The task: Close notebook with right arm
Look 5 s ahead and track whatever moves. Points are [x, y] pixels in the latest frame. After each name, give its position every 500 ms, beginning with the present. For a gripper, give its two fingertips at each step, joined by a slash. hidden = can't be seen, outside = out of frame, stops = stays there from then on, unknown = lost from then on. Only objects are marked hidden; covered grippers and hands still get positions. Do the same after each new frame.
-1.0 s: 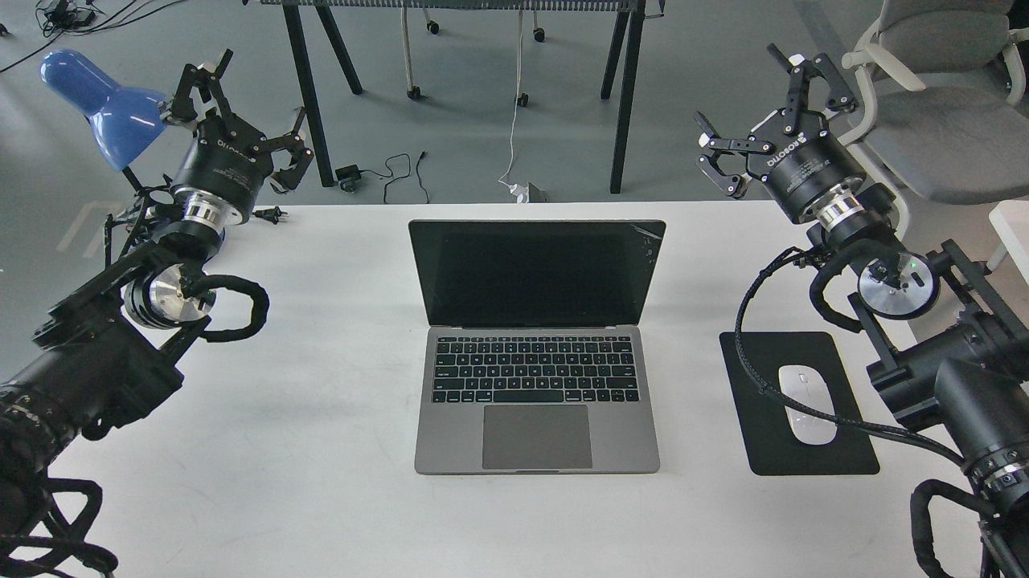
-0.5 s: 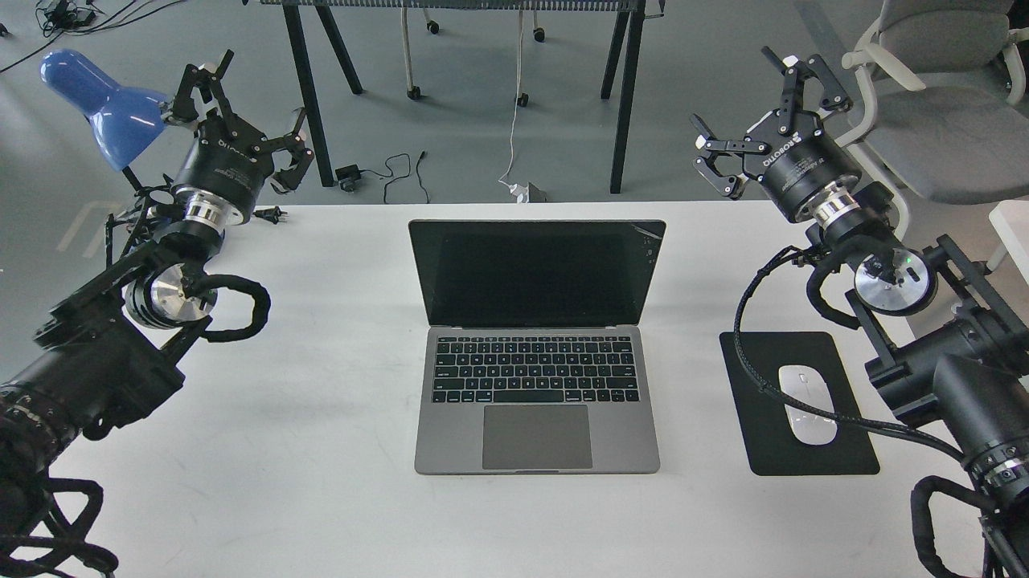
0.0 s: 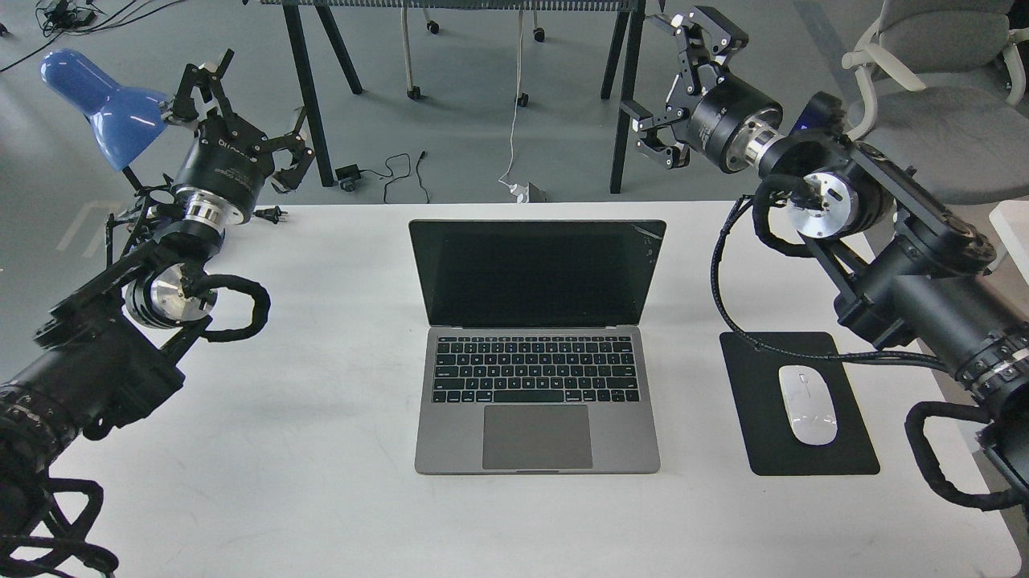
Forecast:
grey laptop: [537, 347] [537, 347] [537, 348] [537, 349] [537, 354] [537, 369] [537, 387] [537, 398] stops
robot's right gripper: [653, 20]/[624, 98] [611, 62]/[616, 132] [600, 96]/[619, 156] [580, 122]/[604, 179] [569, 137]/[595, 193] [542, 180]/[574, 231] [519, 229]/[553, 277] [512, 304]/[544, 351] [528, 365]/[561, 412] [540, 386]/[573, 433] [547, 388]/[579, 435]

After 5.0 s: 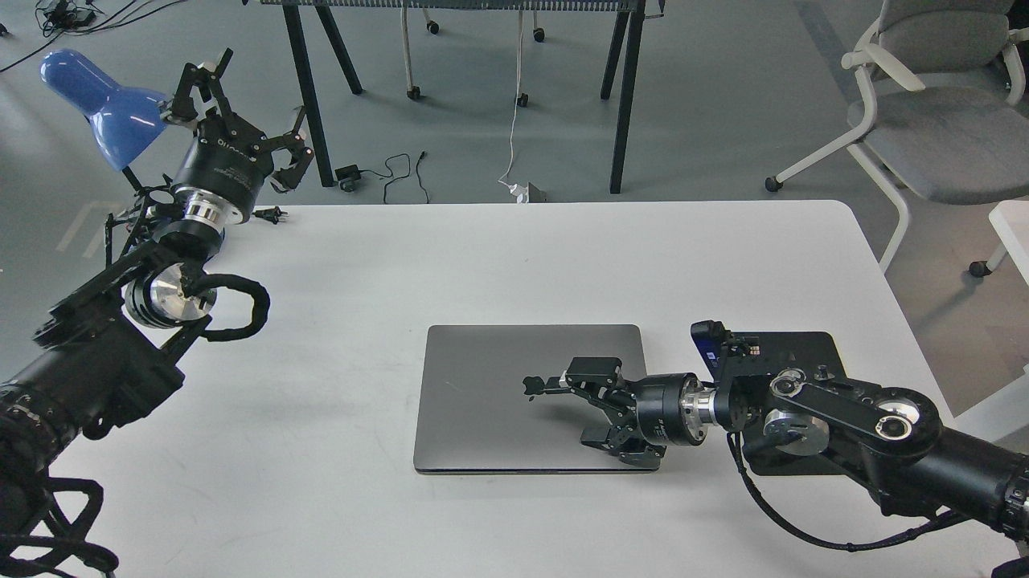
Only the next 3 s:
robot's right gripper: [547, 388]/[579, 435] [545, 385]/[577, 433] [545, 381]/[576, 430] [678, 83]/[649, 158] outside/[715, 52] [781, 34]/[702, 92] unknown

